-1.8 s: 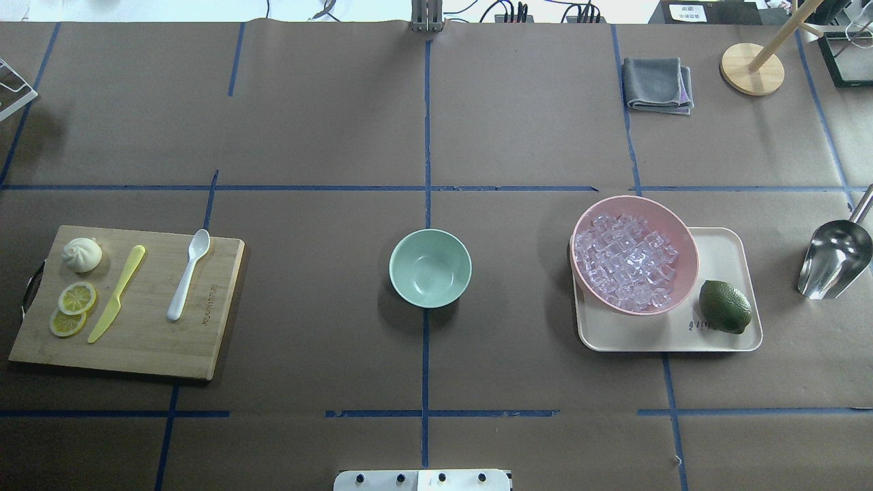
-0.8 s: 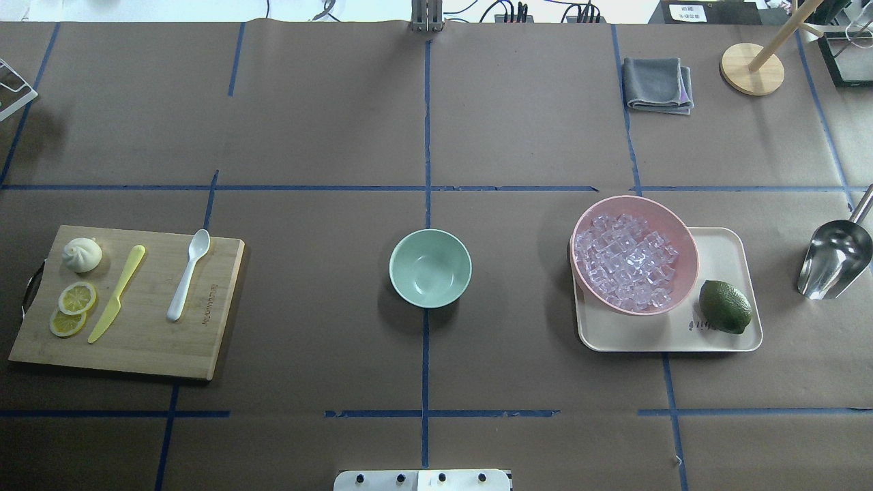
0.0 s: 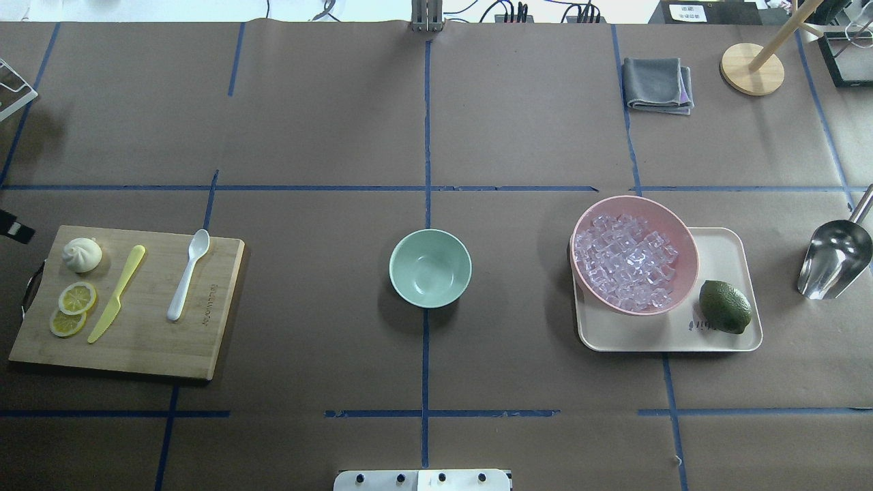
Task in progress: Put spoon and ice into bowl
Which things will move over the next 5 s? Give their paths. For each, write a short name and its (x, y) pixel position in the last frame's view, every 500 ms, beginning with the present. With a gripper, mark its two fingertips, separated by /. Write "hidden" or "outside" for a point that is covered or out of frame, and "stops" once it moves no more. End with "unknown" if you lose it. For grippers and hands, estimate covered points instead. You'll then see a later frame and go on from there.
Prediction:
white plastic spoon: (190, 271) (190, 271) (190, 271) (190, 271) (191, 271) (202, 269) (213, 267) (268, 264) (364, 273) (417, 287) (428, 289)
robot's left gripper: outside/(37, 237) (130, 254)/(176, 271) (156, 259)/(200, 275) (165, 263)/(207, 278) (178, 270)/(206, 281) (186, 274)/(198, 279) (192, 273)/(200, 276) (269, 257)/(278, 258) (367, 281)/(376, 280) (417, 284)/(426, 283) (413, 289)/(440, 288)

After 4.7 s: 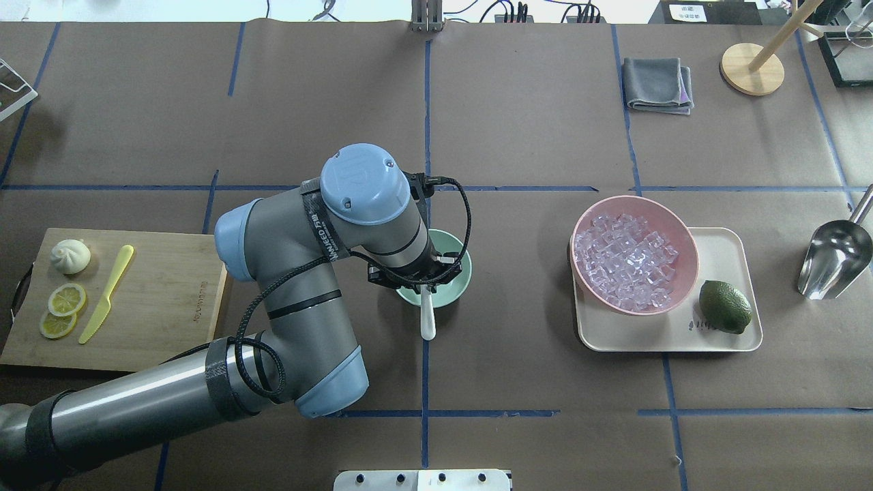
clear ice cube: (637, 262) (637, 262) (637, 262) (637, 262) (637, 262) (637, 262) (637, 262) (636, 260) (614, 252) (500, 266) (441, 271)
robot's left gripper: (421, 288)/(431, 287) (400, 284)/(449, 283) (337, 257)/(392, 254) (266, 233)/(321, 231) (254, 229)/(309, 226) (253, 229)/(308, 225) (253, 229)/(308, 225) (250, 230)/(305, 227) (207, 233)/(263, 234) (142, 229)/(198, 236) (139, 229)/(195, 236)
robot's right gripper: outside outside (751, 196)/(802, 197) (630, 220)/(686, 233) (620, 240)/(668, 263) (612, 251)/(659, 275) (614, 252)/(656, 273) (626, 257)/(640, 265) (576, 248)/(592, 256) (466, 274)/(481, 281) (425, 272)/(440, 279)

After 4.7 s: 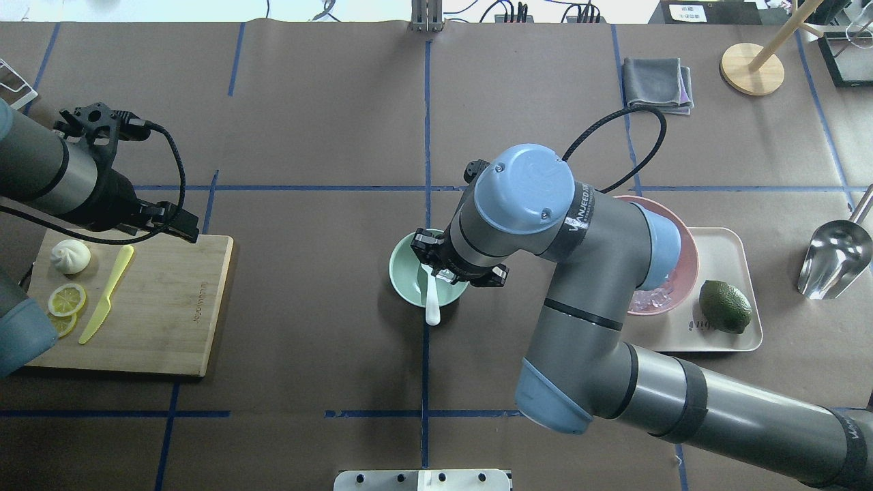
clear ice cube: (445, 274) (438, 269) (432, 263) (426, 258) stops
robot's left gripper: (139, 229)/(195, 236) (139, 228)/(195, 235) (136, 229)/(191, 236) (105, 225)/(162, 233) outside/(18, 220) outside outside outside outside outside outside
robot's right gripper: (438, 271)/(454, 278) (418, 270)/(444, 281) (450, 245)/(496, 267) (627, 216)/(681, 234) (819, 220)/outside outside outside outside outside outside outside

